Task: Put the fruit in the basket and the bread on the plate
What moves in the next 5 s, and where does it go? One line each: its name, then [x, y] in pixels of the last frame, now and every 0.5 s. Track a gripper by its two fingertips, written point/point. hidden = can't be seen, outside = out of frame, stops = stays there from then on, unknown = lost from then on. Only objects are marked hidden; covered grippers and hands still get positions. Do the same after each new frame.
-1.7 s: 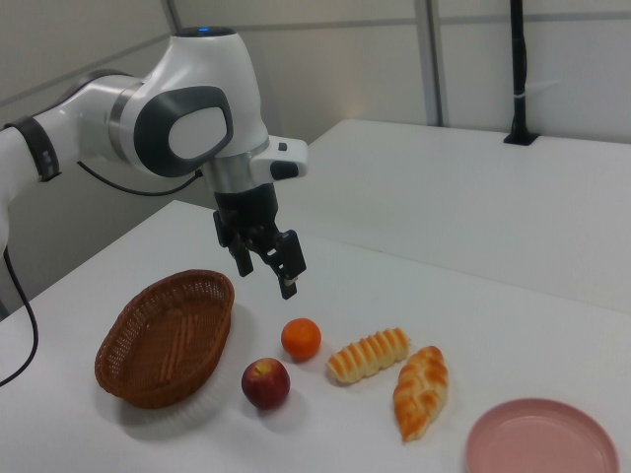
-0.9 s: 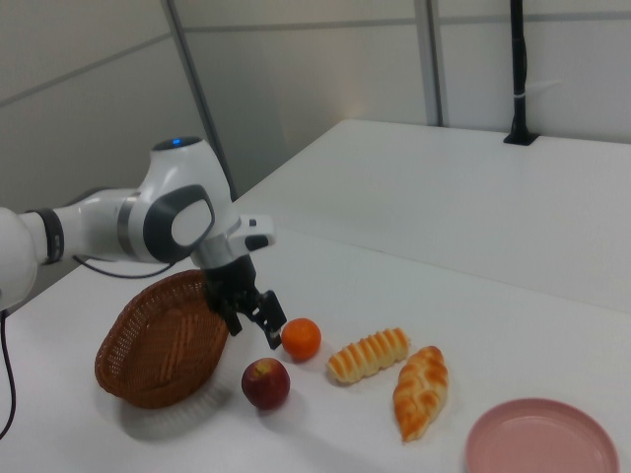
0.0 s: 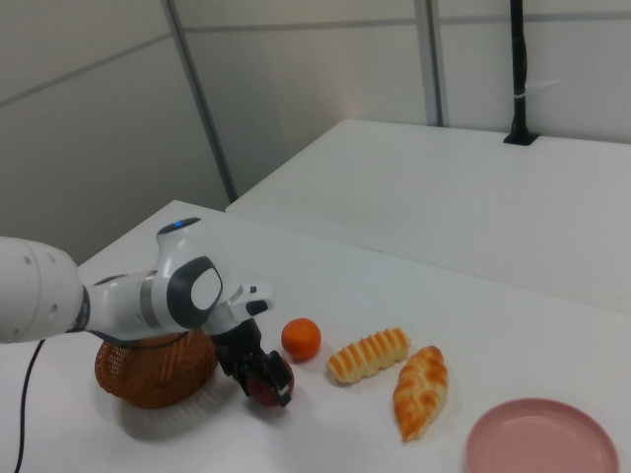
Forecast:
red apple: [269, 381] [235, 354] [200, 326] [173, 307] [169, 319] [164, 332] [151, 348] [150, 351] [155, 346] stops
striped bread roll: [368, 356] [368, 356] [368, 356] [368, 356] [368, 356] [368, 356] [368, 356] [369, 355] [371, 355] [400, 358] [463, 367]
gripper: [286, 403]/[254, 393] [288, 400]/[260, 392] [260, 353]/[234, 345] [183, 330]/[156, 327] [182, 346]/[154, 341] [250, 326]/[225, 314] [337, 341]/[320, 313] [356, 362]/[344, 330] [377, 383]/[365, 353] [386, 356]/[379, 340] [447, 353]/[442, 340]

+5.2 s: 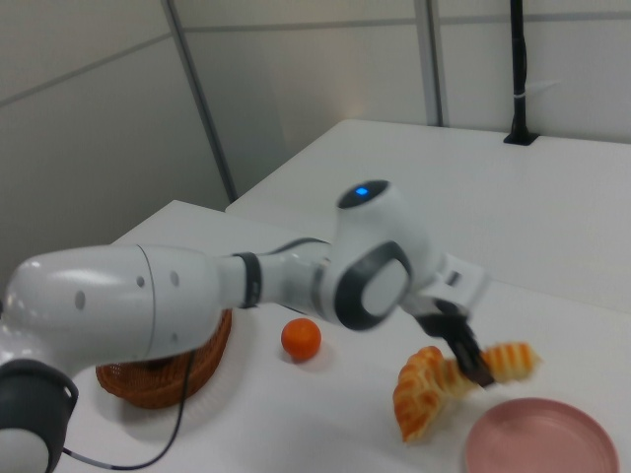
orange: [301, 338] hidden hidden hidden [301, 338] [301, 338] [301, 338] [301, 338] [277, 318] [254, 298] [229, 287]
striped bread roll: [486, 370] [514, 410] [543, 451] [555, 468] stops
gripper: [490, 385]/[485, 370] [555, 471]/[547, 453] outside/[550, 459] outside/[544, 451] [469, 378]/[438, 348] [341, 329]/[314, 311] [307, 339]/[280, 325] [307, 347]/[281, 334] [314, 353]/[290, 340] [311, 321]/[290, 309] [241, 300]/[221, 289]

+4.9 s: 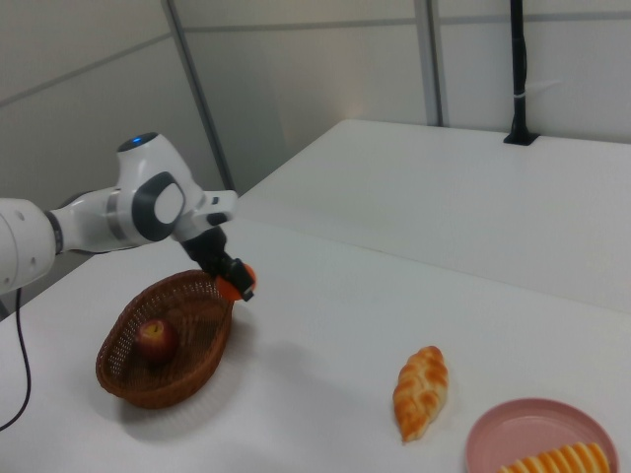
orange: [236, 282] [206, 305] [203, 317] [204, 318] [204, 318] [204, 318] [204, 318] [204, 318] [204, 318] [204, 318] hidden
braided bread loaf: [421, 392] [421, 392] [421, 392] [421, 392] [421, 392] [422, 392] [428, 393] [433, 393] [450, 376] [474, 354] [495, 392]
gripper: [252, 300]/[232, 289] [210, 310]/[191, 301] [216, 308]/[193, 296] [339, 317]/[299, 314] [401, 361]/[351, 366] [420, 385]/[374, 380] [444, 389]/[397, 382] [446, 399]/[419, 395] [444, 392]/[437, 391] [485, 363]/[478, 360] [522, 422]/[514, 418]

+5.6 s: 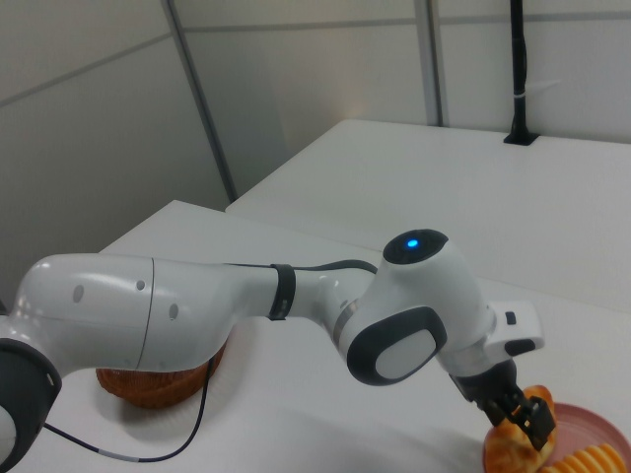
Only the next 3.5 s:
gripper: [541, 447]/[503, 426] [454, 374]/[404, 349] [332, 330]/[290, 311] [327, 314]/[287, 292] [325, 310]/[285, 289] stops

